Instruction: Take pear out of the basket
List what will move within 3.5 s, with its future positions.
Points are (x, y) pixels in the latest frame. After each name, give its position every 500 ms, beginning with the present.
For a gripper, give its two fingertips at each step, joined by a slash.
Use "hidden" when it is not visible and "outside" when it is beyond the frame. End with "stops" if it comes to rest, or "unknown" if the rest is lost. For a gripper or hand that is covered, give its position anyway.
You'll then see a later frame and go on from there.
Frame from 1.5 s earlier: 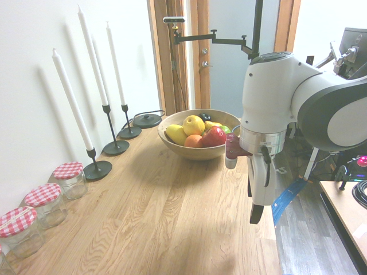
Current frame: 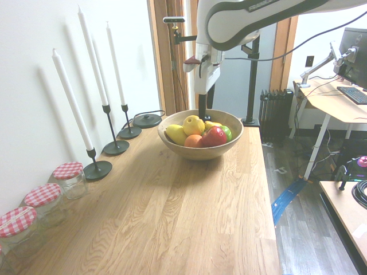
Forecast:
yellow pear: (194, 125) (194, 125) (194, 125) (193, 125) (190, 119) (182, 115) (187, 157) (192, 200)
gripper: (209, 107)/(202, 116) (199, 117)/(192, 125) (201, 124)/(193, 132) (200, 124)/(193, 132) (193, 114)/(188, 120) (186, 114)/(182, 123) (197, 162)/(194, 178) (197, 192)/(192, 210)

